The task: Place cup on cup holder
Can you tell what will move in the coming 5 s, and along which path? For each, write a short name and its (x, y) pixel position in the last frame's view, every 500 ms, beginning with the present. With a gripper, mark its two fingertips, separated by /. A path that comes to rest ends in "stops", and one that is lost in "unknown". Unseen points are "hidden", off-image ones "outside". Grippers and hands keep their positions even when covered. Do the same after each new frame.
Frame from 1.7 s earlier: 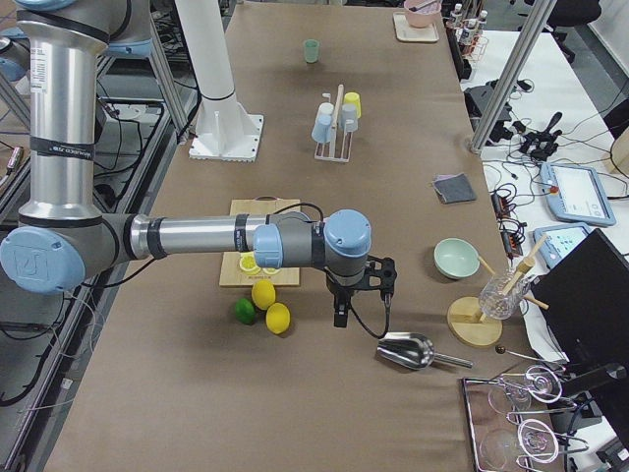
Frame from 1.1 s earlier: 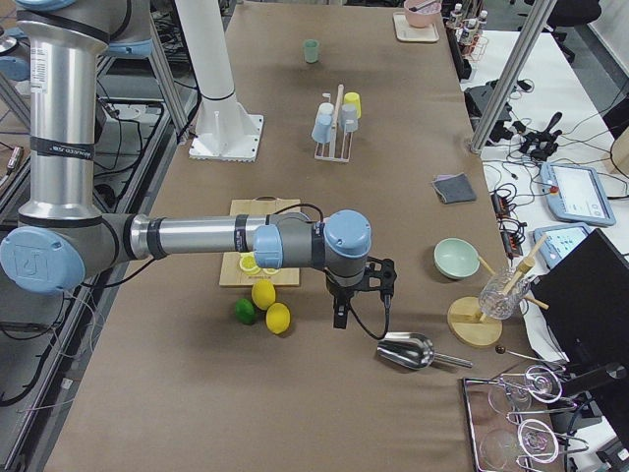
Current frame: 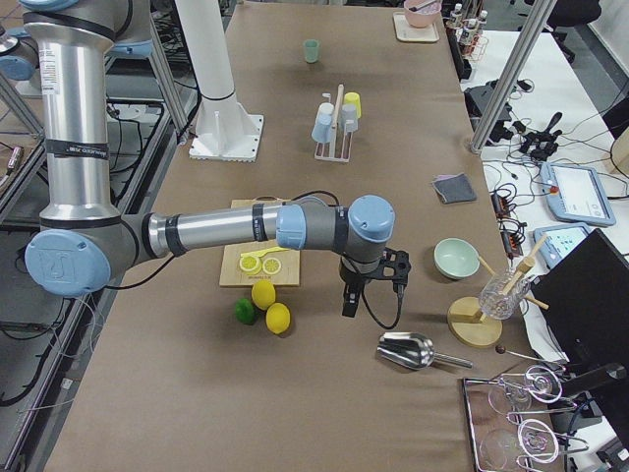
robot's left gripper: outside outside outside outside outside/(408, 1) outside/(408, 10) (392, 15)/(397, 28) (383, 29)/(384, 43) (369, 38)/(366, 50) (350, 46)/(346, 58) (339, 45)/(334, 57)
robot's right gripper: (353, 277)/(348, 310) (364, 248)/(362, 278) (370, 235)/(367, 262) (378, 229)/(375, 254) (380, 225)/(378, 249) (367, 222)/(365, 245) (352, 217)/(352, 239) (348, 219)/(348, 241) (346, 222)/(345, 244) (340, 226)/(340, 247) (335, 227)/(335, 248)

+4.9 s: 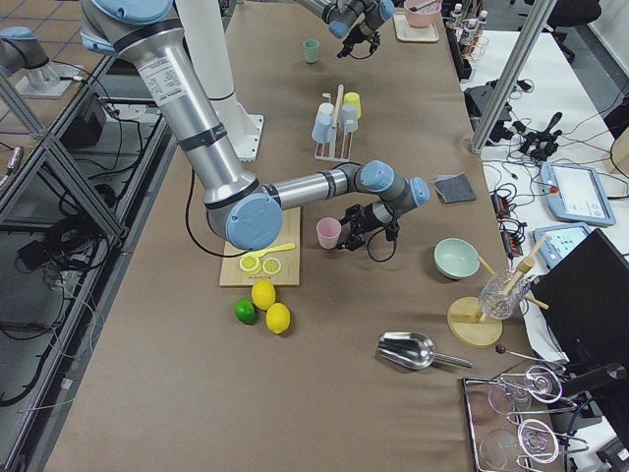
pink cup: (329, 233) (329, 233) (329, 233) (332, 232) (337, 231) (342, 229) (353, 222) (371, 209) (377, 210) hidden hidden
robot's left gripper: (342, 46)/(336, 58) (333, 46)/(326, 57) (326, 46)/(319, 57) (323, 46)/(314, 57) (321, 48)/(313, 59) (321, 49)/(312, 59) (319, 50)/(310, 60) (316, 50)/(306, 60) (313, 49)/(304, 59) (312, 51)/(305, 58) (321, 48)/(315, 56)
robot's right gripper: (336, 227)/(336, 248) (332, 227)/(332, 248) (328, 229)/(329, 250) (325, 232)/(325, 250) (325, 233)/(324, 249) (335, 231)/(334, 247) (357, 218)/(356, 237) (375, 204)/(376, 225) (381, 204)/(385, 224) (378, 208)/(384, 228) (375, 197)/(381, 217)

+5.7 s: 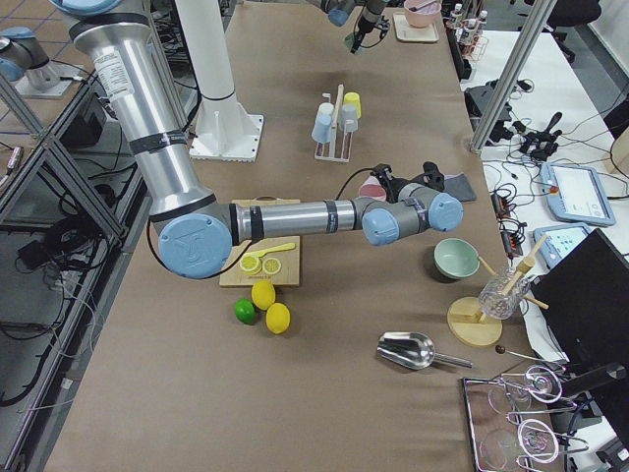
pink cup: (372, 189) (375, 166) (377, 143) (376, 124) (376, 114) (375, 110) (374, 113) (372, 109) (368, 105) (365, 102) (361, 99)
green cup: (354, 42) (382, 30) (407, 18) (418, 9) (412, 13) (395, 27) (369, 50) (351, 61) (342, 67) (337, 72) (332, 75)
robot's left gripper: (356, 45)/(352, 54) (386, 35)/(385, 44) (411, 20)/(412, 27) (426, 8)/(427, 11) (422, 11)/(422, 10) (400, 33)/(397, 31) (375, 53)/(370, 52) (359, 63)/(355, 62) (345, 70)/(340, 70) (339, 74)/(334, 74) (340, 75)/(336, 76)
robot's right gripper: (373, 173)/(381, 191) (374, 150)/(384, 167) (371, 129)/(381, 142) (373, 112)/(383, 122) (372, 101)/(383, 108) (370, 104)/(383, 105) (367, 106)/(380, 106) (365, 101)/(378, 100) (362, 99)/(376, 98) (360, 96)/(373, 94) (350, 94)/(363, 91)

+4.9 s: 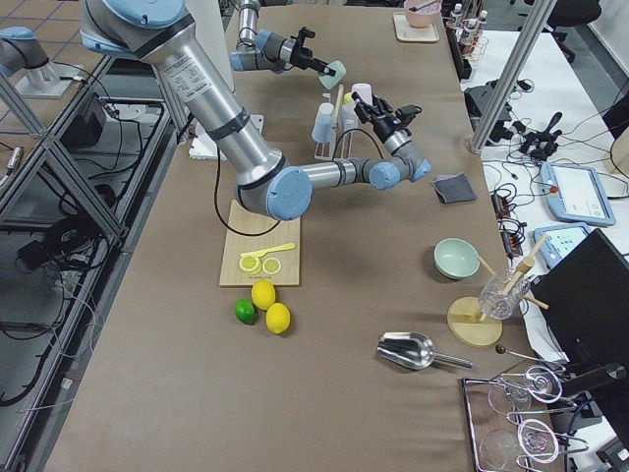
green cup: (332, 75) (333, 77) (335, 79) (333, 87) (329, 99) stops
robot's left gripper: (340, 75)/(335, 76) (341, 76)/(337, 77) (342, 80)/(339, 82) (343, 81)/(340, 83) (344, 79)/(341, 81) (344, 76)/(340, 78) (367, 53)/(364, 54) (390, 41)/(388, 43) (403, 41)/(402, 46) (403, 41)/(402, 48) (396, 40)/(396, 47)
robot's right gripper: (353, 94)/(366, 91) (346, 93)/(358, 90) (347, 91)/(359, 87) (347, 94)/(361, 89) (345, 93)/(359, 87) stops

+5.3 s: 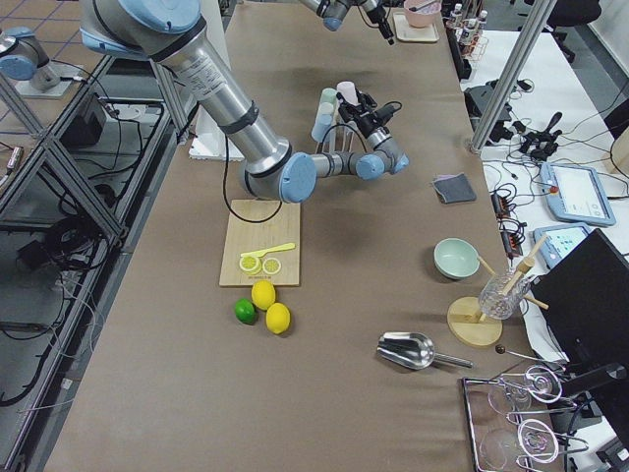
pink cup: (348, 96) (347, 95) (349, 97) (350, 99) (352, 102) (351, 115) (351, 129) stops
robot's left gripper: (392, 39)/(392, 46) (381, 35)/(381, 44) (376, 23)/(375, 32) (372, 9)/(372, 17) (358, 6)/(357, 15) (354, 4)/(353, 12) (354, 3)/(354, 12) (353, 3)/(353, 12) (350, 3)/(351, 12) stops
robot's right gripper: (338, 93)/(351, 88) (336, 93)/(349, 87) (339, 91)/(352, 86) (342, 91)/(355, 86) (342, 91)/(356, 85) (342, 93)/(360, 86) (350, 107)/(368, 103) (356, 117)/(372, 120) (356, 126)/(371, 137) (348, 152)/(362, 172) (336, 193)/(347, 219)

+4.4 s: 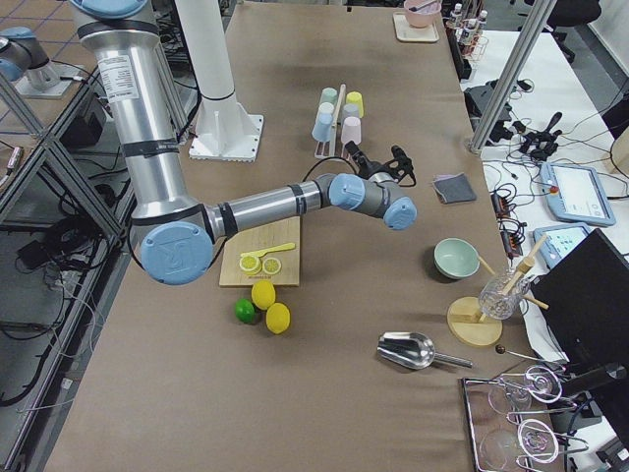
robot's right gripper: (349, 147)/(363, 167) (338, 189)/(349, 215) (322, 216)/(327, 245) (314, 229)/(314, 261) (312, 240)/(306, 272) (309, 262)/(309, 295) (308, 276)/(310, 308) (316, 290)/(315, 322) (323, 298)/(324, 331) (328, 299)/(327, 332) (326, 303)/(324, 336)

